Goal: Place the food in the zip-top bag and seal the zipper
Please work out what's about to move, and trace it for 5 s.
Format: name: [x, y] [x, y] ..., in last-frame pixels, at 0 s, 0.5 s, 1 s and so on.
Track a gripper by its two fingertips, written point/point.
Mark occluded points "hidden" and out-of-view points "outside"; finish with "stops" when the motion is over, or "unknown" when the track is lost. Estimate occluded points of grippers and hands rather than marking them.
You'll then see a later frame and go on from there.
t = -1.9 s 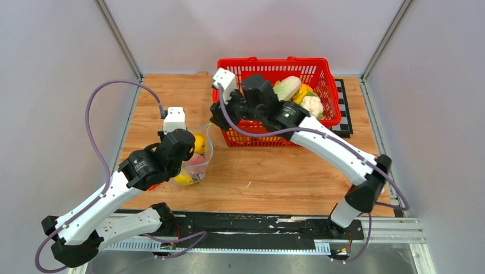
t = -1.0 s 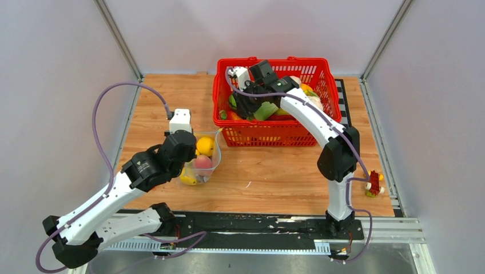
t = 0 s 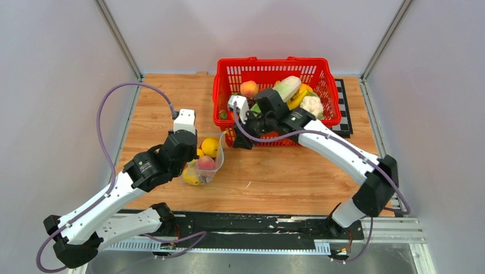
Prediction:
red-orange mango: [236, 117] hidden hidden [233, 101] hidden hidden [231, 103] hidden hidden [248, 76] [265, 81]
robot's right gripper: [234, 145]/[236, 138] [218, 124]/[222, 117] [213, 114]/[219, 103] [232, 88]/[241, 78] [228, 106]/[236, 96] [228, 108]/[232, 102] [226, 98]/[233, 90] [229, 115]/[236, 99] [230, 111]/[232, 107] [240, 84]/[244, 81] [264, 84]/[269, 83]

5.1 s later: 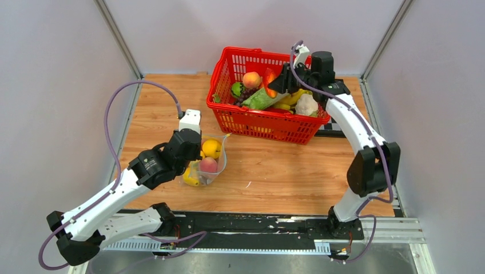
clear zip-top bag: [203, 160] [206, 160] [206, 160] [207, 160] [209, 160] [212, 160] [213, 161] stops
red-orange mango: [270, 83] [281, 99] [279, 103] [277, 102] [273, 100] [247, 119] [224, 145] stops
robot's left gripper: [197, 142]/[197, 142] [200, 142]/[200, 142] [201, 142]/[201, 142] [202, 142]/[202, 142] [203, 142]/[203, 142] [208, 143]/[208, 143] [212, 144]/[212, 144] stops
robot's right gripper: [270, 85]/[275, 84] [280, 105]/[286, 103] [278, 107]/[288, 104] [277, 106]/[284, 105] [279, 100]/[285, 98] [245, 130]/[246, 122] [227, 154]/[227, 145] [229, 151]/[233, 137] [231, 146]/[234, 135] [262, 104]/[277, 96] [277, 105]/[293, 101]

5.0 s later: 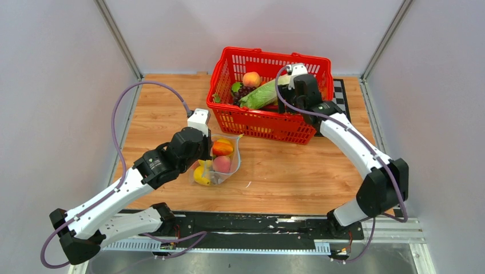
green napa cabbage: [271, 91] [271, 91] [270, 90] [265, 87] [260, 83] [255, 80] stops
robot's right gripper: [279, 104]/[294, 101] [254, 107]/[267, 101] [291, 99]/[308, 96] [291, 100]/[308, 97] [264, 90]/[277, 88] [252, 86]/[262, 82] [263, 92]/[273, 85] [259, 100]/[270, 96] [258, 105]/[268, 96] [258, 121]/[265, 111] [256, 120]/[257, 119]

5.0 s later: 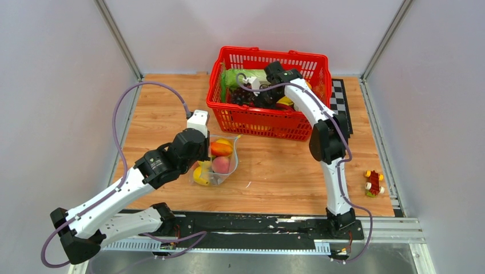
red plastic basket: [269, 93] [269, 93] [269, 93] [269, 94] [271, 96] [273, 104] [272, 114] [271, 120] [271, 120] [271, 117] [272, 111]
clear zip-top bag: [214, 160] [214, 160] [214, 160] [214, 160] [214, 160] [214, 160] [213, 160] [211, 160] [213, 160] [211, 153] [216, 148]
red-orange mango: [221, 148] [220, 148] [220, 148] [220, 148] [220, 148] [221, 148] [220, 150] [218, 151] [221, 152] [220, 145] [223, 138]
green napa cabbage: [255, 79] [255, 79] [255, 79] [256, 79] [258, 81] [260, 89] [260, 96] [259, 101] [259, 101] [260, 98] [263, 92]
yellow banana bunch: [286, 98] [285, 98] [283, 98] [282, 98] [283, 100] [286, 109] [286, 122] [285, 132] [285, 132] [285, 129] [286, 123]
long red chili pepper: [276, 106] [271, 106] [271, 106] [271, 107] [272, 109] [272, 119] [270, 130] [268, 139] [268, 138] [268, 135] [269, 128]
robot's left gripper: [208, 143]/[208, 143] [207, 143]/[207, 143] [207, 143]/[207, 143] [208, 143]/[208, 143] [209, 144]/[209, 144] [208, 144]/[208, 144] [208, 144]/[208, 144] [208, 144]/[208, 144] [213, 140]/[213, 140] [220, 121]/[220, 121] [216, 127]/[216, 127]
robot's right gripper: [257, 119]/[257, 119] [265, 105]/[265, 105] [268, 100]/[277, 95] [282, 117]/[296, 107] [285, 122]/[297, 112] [290, 133]/[304, 124] [267, 158]/[279, 147] [268, 125]/[284, 118] [271, 127]/[283, 122] [261, 118]/[273, 115] [267, 119]/[279, 112]

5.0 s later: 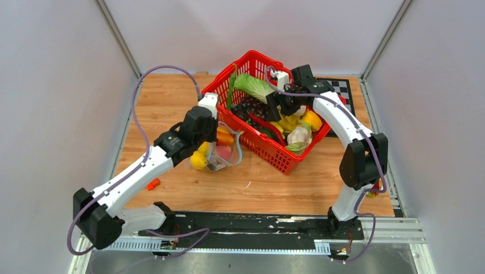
yellow banana bunch: [286, 123] [286, 124] [286, 124] [286, 124] [285, 124] [284, 123] [284, 123] [282, 124] [279, 123] [277, 115] [266, 112]
robot's left gripper: [216, 128]/[216, 128] [214, 138]/[214, 138] [211, 140]/[211, 140] stops
robot's right gripper: [267, 120]/[279, 113] [268, 134]/[274, 128] [275, 128]/[277, 126] [285, 112]/[289, 109] [267, 135]/[272, 128] [256, 114]/[264, 105] [267, 118]/[280, 109] [273, 131]/[282, 125] [279, 125]/[282, 123] [286, 118]/[290, 116] [262, 118]/[265, 115]

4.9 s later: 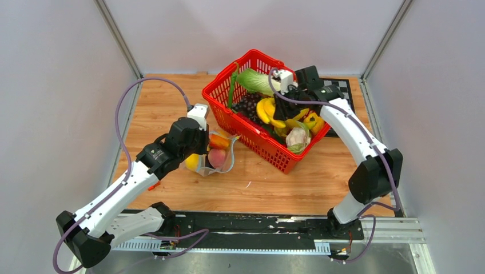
green napa cabbage: [268, 87] [274, 98] [275, 97] [274, 97] [273, 98] [270, 103] [267, 107] [271, 106] [278, 101] stops
yellow banana bunch: [274, 113] [244, 111] [251, 112] [262, 116] [263, 118] [265, 121] stops
robot's right gripper: [274, 117]/[277, 115] [247, 118]/[249, 115] [251, 118]/[261, 107] [269, 108]/[284, 97] [276, 104]/[286, 96] [283, 100]/[295, 90] [263, 120]/[273, 111] [266, 112]/[280, 100] [273, 119]/[285, 110] [273, 135]/[283, 123] [278, 121]/[281, 115]

